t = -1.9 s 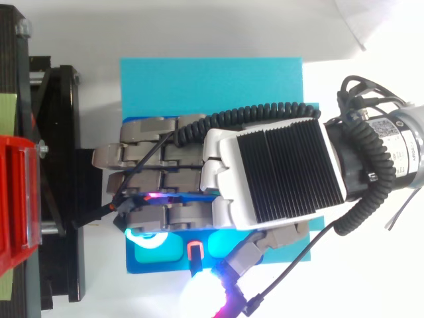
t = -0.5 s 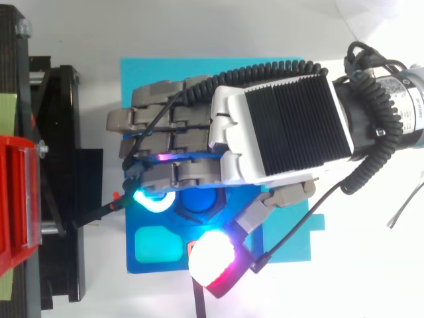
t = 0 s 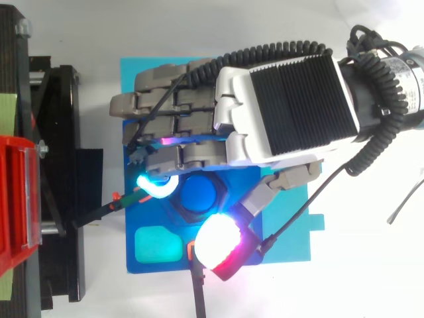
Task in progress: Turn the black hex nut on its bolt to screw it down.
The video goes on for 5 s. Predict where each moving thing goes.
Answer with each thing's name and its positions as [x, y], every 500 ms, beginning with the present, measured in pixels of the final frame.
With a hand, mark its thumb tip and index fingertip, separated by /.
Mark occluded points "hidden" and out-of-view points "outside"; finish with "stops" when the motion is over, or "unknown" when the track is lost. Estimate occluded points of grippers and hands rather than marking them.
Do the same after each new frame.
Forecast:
five-fingered robot hand: [215, 240]/[159, 186] [219, 237]/[162, 182] [214, 269]/[156, 214] [212, 297]/[153, 244] [216, 312]/[157, 262] [216, 317]/[158, 267] [215, 314]/[157, 262] [215, 302]/[159, 249] [217, 284]/[162, 232] [221, 265]/[163, 215] [227, 249]/[162, 202]

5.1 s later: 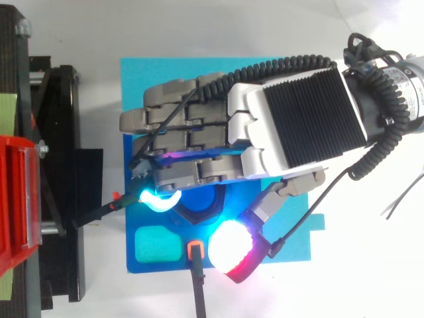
five-fingered robot hand: [228, 246]/[162, 200] [231, 235]/[163, 191] [232, 232]/[164, 186] [230, 253]/[159, 204] [223, 310]/[147, 263] [216, 307]/[146, 261] [209, 304]/[145, 259] [203, 299]/[144, 254] [204, 288]/[146, 240] [208, 277]/[152, 228] [211, 264]/[155, 217]

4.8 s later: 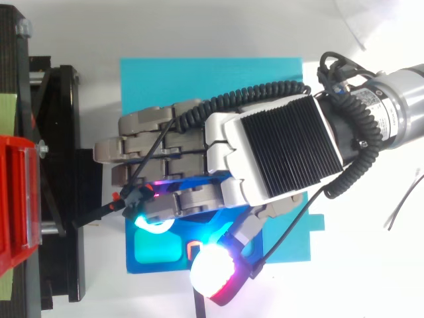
five-fingered robot hand: [210, 269]/[155, 221] [213, 256]/[155, 212] [217, 244]/[156, 203] [219, 244]/[155, 205] [219, 244]/[156, 207] [216, 238]/[156, 208] [217, 235]/[156, 208] [217, 234]/[156, 208] [218, 236]/[156, 208] [222, 245]/[153, 211] [222, 260]/[143, 225]

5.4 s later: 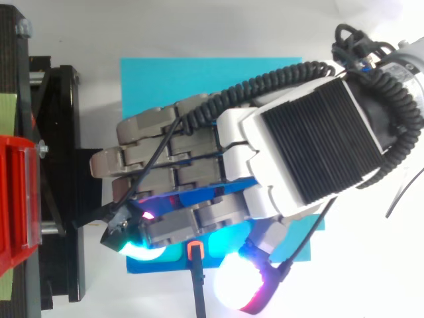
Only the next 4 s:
five-fingered robot hand: [235, 280]/[144, 249] [282, 267]/[187, 227] [327, 237]/[254, 198] [373, 207]/[321, 170] [401, 189]/[360, 152] [401, 189]/[358, 150] [401, 189]/[355, 149] [400, 188]/[353, 147] [397, 185]/[350, 144]

